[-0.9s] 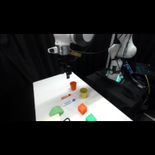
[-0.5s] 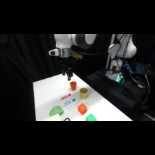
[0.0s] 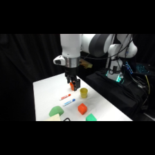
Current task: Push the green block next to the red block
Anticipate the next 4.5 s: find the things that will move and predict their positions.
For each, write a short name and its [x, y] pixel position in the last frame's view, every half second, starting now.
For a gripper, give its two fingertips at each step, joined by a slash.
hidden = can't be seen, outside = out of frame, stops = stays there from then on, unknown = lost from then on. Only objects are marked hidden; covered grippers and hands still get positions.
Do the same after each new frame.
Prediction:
green cube block: [91, 119] [91, 119] [91, 119] hidden [91, 119] [91, 119] hidden [84, 110] [79, 101] [81, 106]
red cube block: [82, 109] [82, 109] hidden [82, 109] [82, 109] [82, 109] [82, 109] [79, 105] [76, 99] [77, 101]
black robot gripper: [69, 83]/[75, 91] [79, 100]/[89, 111] outside outside outside outside outside [84, 111]/[93, 120] [76, 96]/[84, 103] [71, 84]/[79, 91]

